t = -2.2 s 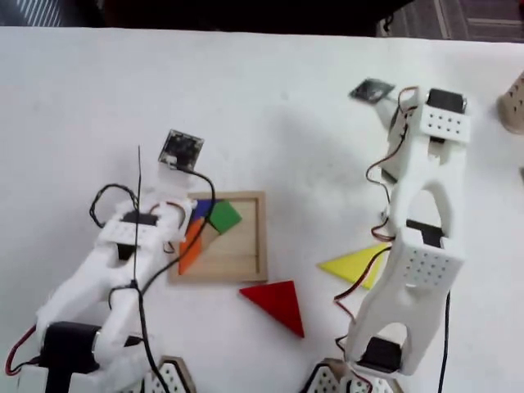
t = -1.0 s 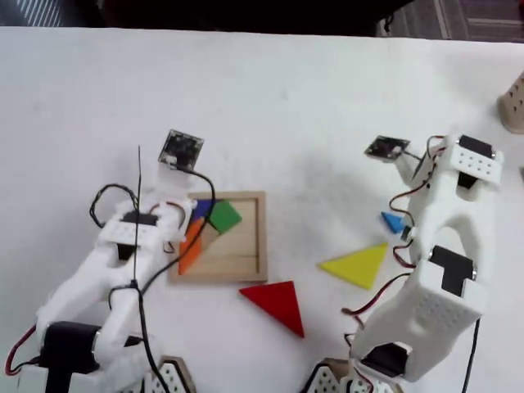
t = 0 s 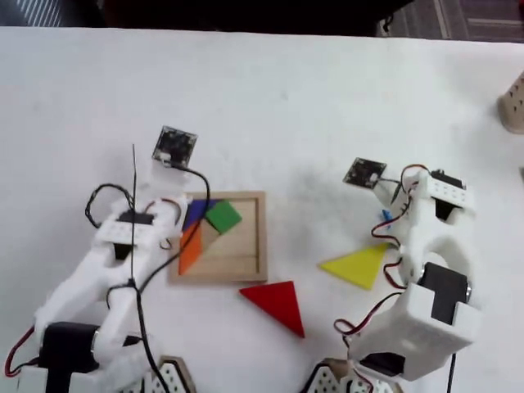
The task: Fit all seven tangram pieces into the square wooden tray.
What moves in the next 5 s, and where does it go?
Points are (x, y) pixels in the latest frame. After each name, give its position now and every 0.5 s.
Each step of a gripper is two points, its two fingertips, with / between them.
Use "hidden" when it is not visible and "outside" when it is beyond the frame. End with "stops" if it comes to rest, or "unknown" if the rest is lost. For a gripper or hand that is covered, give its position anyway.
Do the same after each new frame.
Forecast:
small blue triangle: (393, 220) hidden hidden hidden hidden (405, 232) (404, 232) (404, 232) (404, 233) (405, 230) hidden
right gripper: (391, 239)/(419, 232) (389, 234)/(417, 224) (391, 228)/(418, 218) (392, 228)/(418, 219) (393, 228)/(418, 222) (400, 235)/(426, 231) (399, 242)/(426, 233) (401, 244)/(427, 233) (405, 248)/(428, 233) (408, 248)/(429, 232) (401, 251)/(425, 234)

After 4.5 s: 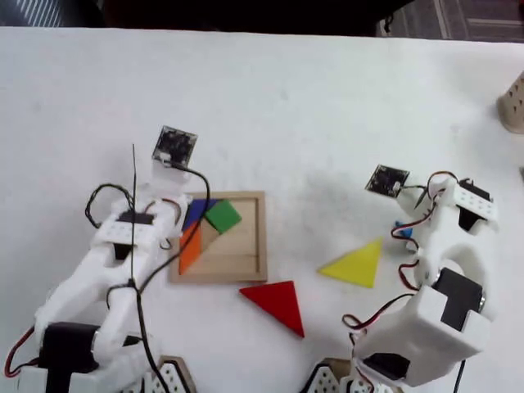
small blue triangle: (405, 230) hidden hidden hidden hidden hidden hidden (339, 223) hidden hidden hidden
left gripper: (161, 234)/(170, 237) (161, 234)/(170, 237) (161, 234)/(170, 237) (161, 234)/(170, 237) (161, 234)/(170, 237) (161, 234)/(170, 237) (161, 234)/(170, 237) (161, 234)/(170, 237) (149, 231)/(158, 233) (143, 229)/(152, 231) (142, 229)/(151, 231)
right gripper: (408, 248)/(429, 232) (401, 251)/(425, 234) (394, 253)/(421, 236) (393, 251)/(419, 234) (394, 247)/(417, 232) (394, 243)/(413, 230) (385, 237)/(401, 225) (345, 229)/(362, 218) (275, 231)/(291, 218) (242, 231)/(259, 217) (244, 232)/(262, 217)

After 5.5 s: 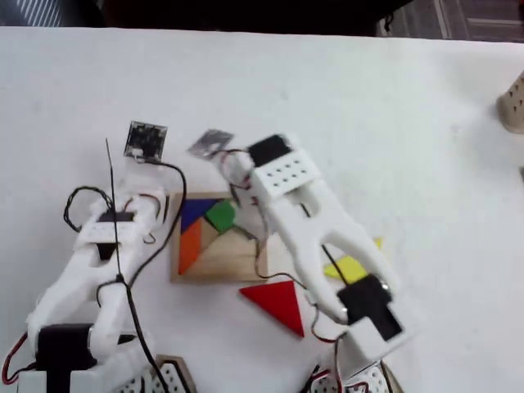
small blue triangle: hidden (249, 222) (250, 220) (248, 218) (244, 215) (242, 214) (240, 219) (237, 233) (237, 243) hidden hidden
green square: (223, 216) hidden hidden hidden hidden (212, 213) (211, 217) (210, 222) stops
small tan triangle: (208, 235) hidden hidden hidden hidden (201, 233) (201, 240) (201, 251) stops
left gripper: (142, 229)/(151, 231) (182, 238)/(191, 241) (220, 238)/(228, 243) (204, 232)/(212, 236) (166, 229)/(175, 231) (135, 219)/(144, 220) (124, 208)/(133, 207) stops
right gripper: (251, 234)/(269, 218) (308, 231)/(326, 219) (326, 229)/(344, 219) (310, 229)/(326, 220) (284, 227)/(296, 221) (258, 225)/(267, 220) (239, 222)/(248, 216) (235, 227)/(243, 222) (236, 245)/(243, 239) (234, 262)/(242, 255) (240, 261)/(248, 255)

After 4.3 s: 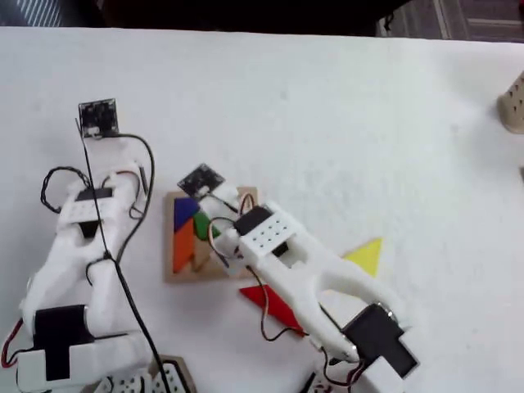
small blue triangle: hidden hidden hidden (240, 240) hidden hidden hidden hidden (234, 209) hidden hidden
right gripper: (232, 262)/(239, 255) (238, 261)/(245, 255) (244, 261)/(252, 254) (246, 256)/(254, 250) (243, 246)/(251, 240) (240, 235)/(248, 230) (239, 232)/(247, 226) (238, 230)/(246, 224) stops

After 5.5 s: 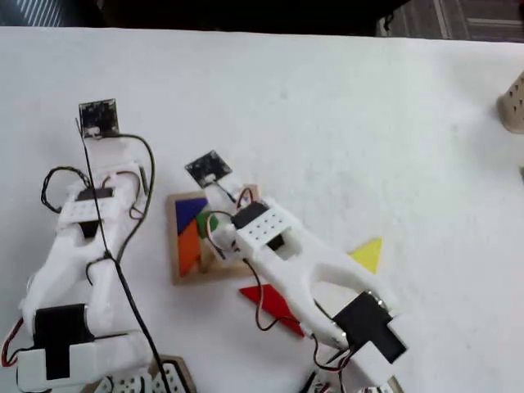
right gripper: (226, 251)/(233, 245) (221, 246)/(228, 240) (221, 254)/(229, 248) (222, 262)/(229, 256) (219, 279)/(226, 273) (213, 278)/(219, 272) (213, 273)/(220, 266) (214, 268)/(221, 261) (209, 259)/(216, 252) (206, 251)/(214, 245) (209, 255)/(216, 249)

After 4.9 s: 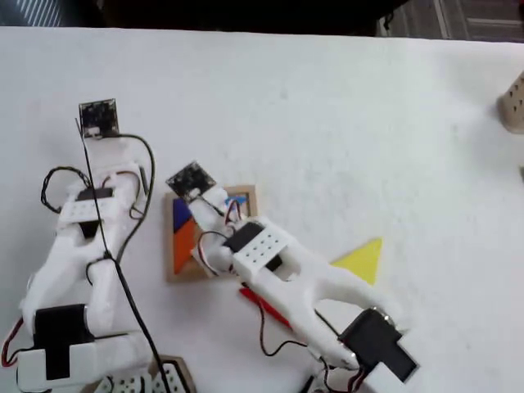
left gripper: (124, 208)/(133, 207) (124, 208)/(133, 207) (124, 208)/(133, 207) (124, 208)/(133, 207) (132, 209)/(141, 209) (142, 211)/(151, 211) (163, 242)/(172, 244) (155, 234)/(164, 235) (155, 230)/(164, 231) stops
right gripper: (210, 257)/(218, 251) (204, 249)/(211, 242) (231, 231)/(239, 225) (225, 222)/(233, 216) (249, 221)/(258, 216) (282, 221)/(291, 217) (311, 263)/(321, 259) (281, 315)/(297, 300) (267, 318)/(286, 296) (271, 321)/(287, 292) (276, 323)/(288, 288)

